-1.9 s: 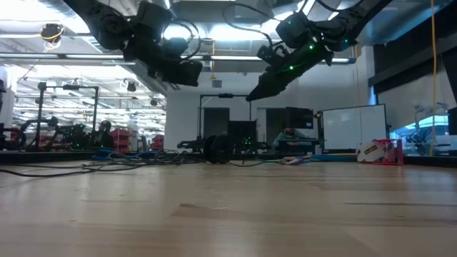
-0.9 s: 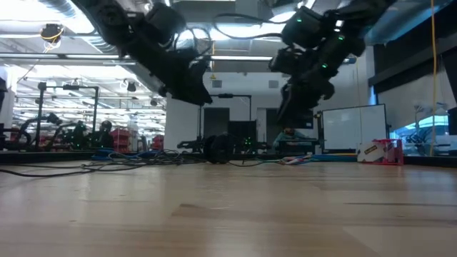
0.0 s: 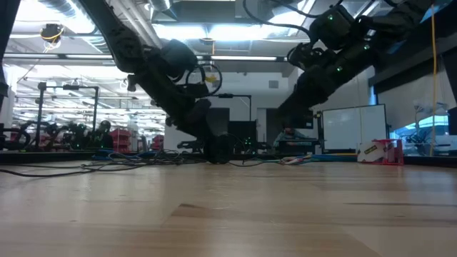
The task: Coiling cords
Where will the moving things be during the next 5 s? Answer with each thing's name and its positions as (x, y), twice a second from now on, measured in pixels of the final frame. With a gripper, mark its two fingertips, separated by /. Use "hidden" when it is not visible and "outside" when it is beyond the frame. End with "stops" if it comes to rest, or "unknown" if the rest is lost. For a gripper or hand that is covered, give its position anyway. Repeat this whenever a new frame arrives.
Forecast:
black spool of cord: (218, 149) (224, 148) (234, 121) (239, 97) (241, 90) (243, 87) (245, 85) (246, 78) (249, 55) (247, 61) (244, 68)
robot's left gripper: (207, 139)/(212, 139) (210, 144)/(210, 144) (220, 121)/(220, 121) (225, 91)/(226, 91) (231, 84)/(231, 84) (231, 84)/(231, 84) (231, 85)/(231, 85) (233, 79)/(233, 79) (240, 44)/(240, 44) (239, 52)/(239, 52) (237, 57)/(237, 57)
robot's right gripper: (276, 113)/(276, 115) (266, 116)/(268, 118) (260, 112)/(263, 115) (267, 106)/(274, 105) (263, 116)/(269, 114) (265, 115)/(266, 114) (262, 109)/(271, 102) (266, 108)/(266, 107) (254, 103)/(255, 103) (239, 106)/(243, 105) (262, 91)/(267, 89)

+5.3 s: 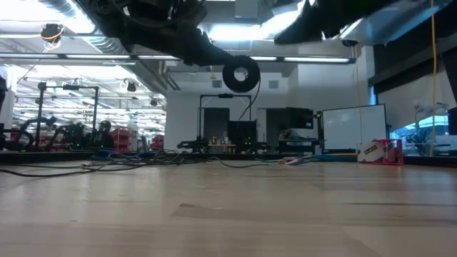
black spool of cord: (241, 74) (245, 62) (241, 61) (242, 66) (241, 64) (227, 148) (188, 148) (172, 148) (172, 148) (172, 148) (176, 148)
robot's left gripper: (236, 62)/(236, 62) (239, 48)/(239, 48) (240, 44)/(240, 44) (238, 49)/(238, 49) (240, 44)/(240, 44) (240, 43)/(240, 43) (234, 65)/(234, 65) (197, 119)/(195, 116) (184, 119)/(186, 117) (177, 134)/(177, 131) (168, 132)/(167, 127)
robot's right gripper: (274, 46)/(278, 47) (251, 34)/(251, 38) (244, 45)/(245, 47) (244, 40)/(246, 43) (245, 50)/(245, 50) (246, 54)/(246, 54) (247, 71)/(249, 71) (243, 95)/(245, 93) (243, 106)/(245, 104) (243, 105)/(245, 104) (240, 101)/(240, 100)

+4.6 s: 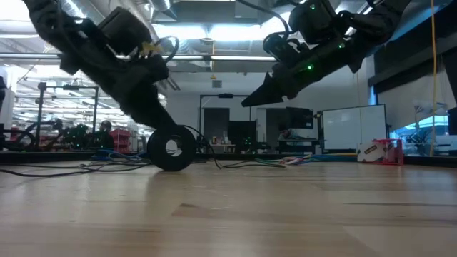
black spool of cord: (172, 148) (177, 148) (183, 148) (182, 148) (180, 148) (185, 137) (191, 124) (198, 105) (208, 64) (210, 59) (214, 52)
robot's left gripper: (175, 132)/(175, 129) (166, 133)/(164, 128) (159, 136)/(156, 130) (168, 145)/(169, 144) (165, 120)/(163, 119) (172, 139)/(169, 139) (177, 143)/(177, 143) (188, 97)/(188, 97) (195, 63)/(195, 63) (197, 59)/(197, 59) (202, 50)/(202, 50)
robot's right gripper: (243, 105)/(245, 104) (240, 100)/(240, 100) (240, 100)/(240, 99) (240, 100)/(240, 99) (240, 100)/(239, 99) (240, 100)/(239, 99) (240, 100)/(239, 99) (239, 99)/(239, 99) (237, 83)/(241, 79) (235, 93)/(237, 92) (240, 98)/(240, 98)

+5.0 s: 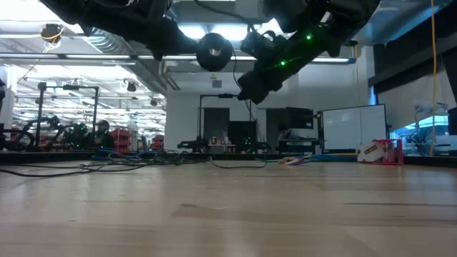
black spool of cord: (214, 52) (215, 49) (212, 53) (210, 56) (209, 57) (208, 59) (215, 58) (230, 55) (226, 50) stops
robot's left gripper: (202, 50)/(202, 50) (203, 47)/(203, 47) (200, 54)/(200, 54) (201, 50)/(201, 50) (201, 51)/(201, 50) (202, 48)/(202, 48) (202, 47)/(202, 47) (197, 68)/(198, 65) (230, 79)/(234, 75) (243, 84)/(249, 82) (241, 95)/(242, 95)
robot's right gripper: (240, 98)/(240, 98) (228, 95)/(230, 94) (228, 42)/(231, 45) (213, 37)/(215, 41) (212, 37)/(214, 41) (215, 48)/(216, 49) (217, 50)/(217, 50) (237, 44)/(237, 44) stops

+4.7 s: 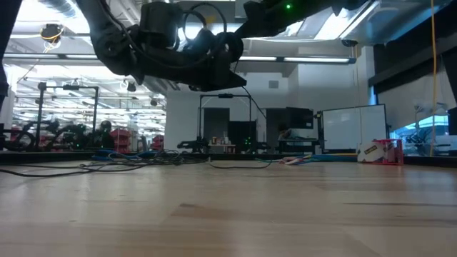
black spool of cord: (226, 49) (228, 52) (231, 56) (233, 59) (231, 57) (231, 57) (233, 59) (233, 60) (233, 59) (229, 55) (224, 49)
robot's left gripper: (242, 84)/(246, 84) (231, 109)/(231, 109) (215, 102)/(216, 102) (228, 107)/(231, 106) (244, 100)/(250, 97) (254, 99)/(259, 97) (247, 113)/(248, 113) (244, 102)/(248, 101) (240, 92)/(246, 91) (246, 84)/(248, 84) (245, 84)/(246, 84)
robot's right gripper: (234, 37)/(234, 37) (235, 44)/(235, 43) (238, 50)/(238, 50) (238, 49)/(238, 49) (237, 46)/(238, 46) (237, 46)/(237, 46) (238, 48)/(238, 48) (239, 50)/(239, 50) (239, 48)/(239, 48) (236, 45)/(236, 45) (229, 37)/(230, 37)

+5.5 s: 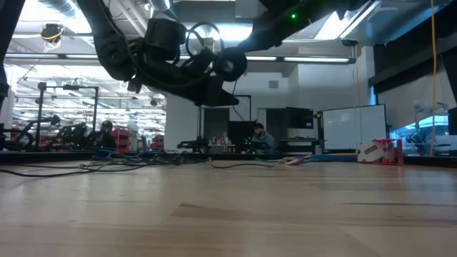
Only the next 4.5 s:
black spool of cord: (230, 64) (243, 77) (244, 78) (242, 76) (243, 75) (240, 70) (240, 69) (240, 71) (241, 79) (243, 89)
robot's left gripper: (236, 104)/(236, 104) (227, 107)/(228, 107) (230, 104)/(231, 104) (246, 119)/(251, 119) (255, 115)/(261, 115) (258, 100)/(263, 99) (259, 105)/(263, 105) (258, 111)/(258, 111) (232, 94)/(232, 94) (215, 64)/(216, 64)
robot's right gripper: (235, 50)/(235, 50) (244, 63)/(244, 63) (248, 66)/(248, 66) (245, 63)/(245, 63) (245, 62)/(245, 62) (241, 56)/(241, 56) (241, 55)/(241, 55) (241, 55)/(241, 55) (240, 59)/(240, 59) (247, 78)/(247, 78)

